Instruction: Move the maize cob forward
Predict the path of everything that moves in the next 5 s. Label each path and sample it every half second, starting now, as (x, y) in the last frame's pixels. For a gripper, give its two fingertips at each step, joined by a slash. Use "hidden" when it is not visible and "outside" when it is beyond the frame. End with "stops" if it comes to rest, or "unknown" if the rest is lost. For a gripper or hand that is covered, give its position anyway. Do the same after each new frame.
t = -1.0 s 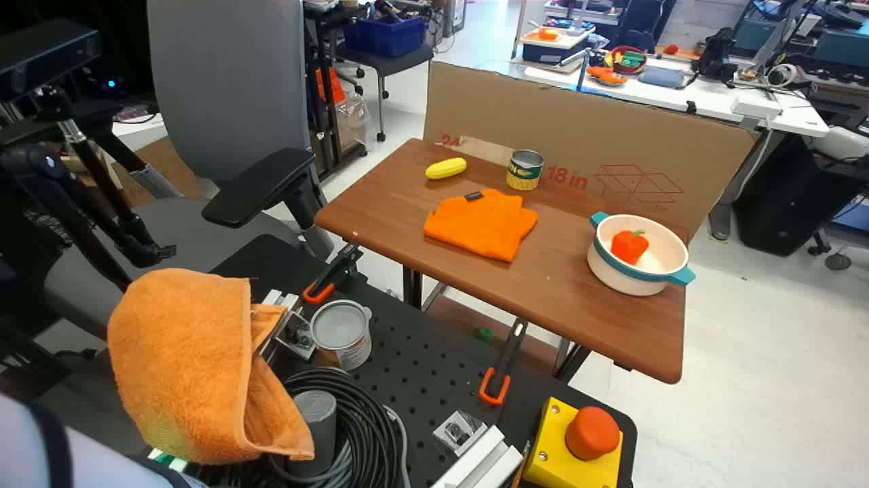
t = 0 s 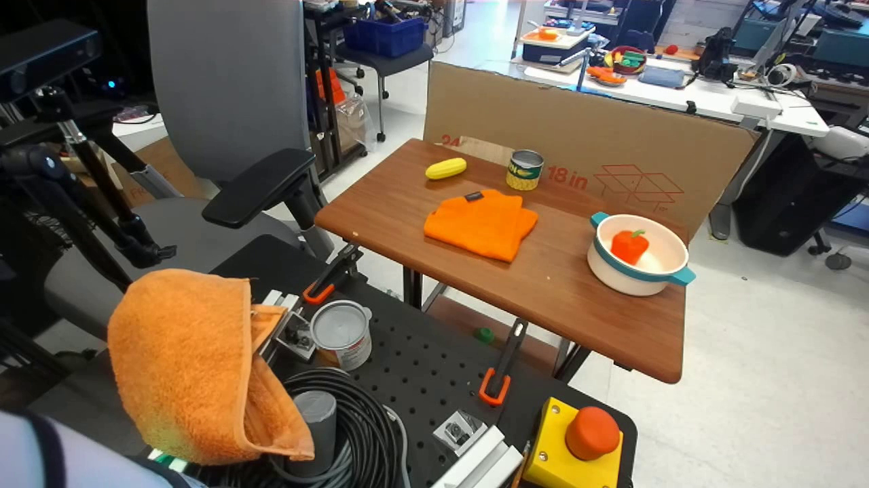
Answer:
yellow maize cob: (445, 168) (445, 168) (445, 168) (445, 168) (445, 168) (444, 167) (419, 159) (394, 150) (385, 160) (398, 194) (393, 201)
black robot gripper: outside outside (417, 66)/(447, 91) (422, 95)/(449, 117) (428, 128)/(451, 148) (432, 158)/(452, 176) (410, 150)/(426, 168) (388, 143)/(401, 159) (380, 153)/(391, 169) (389, 185)/(404, 200) (365, 158)/(395, 171)

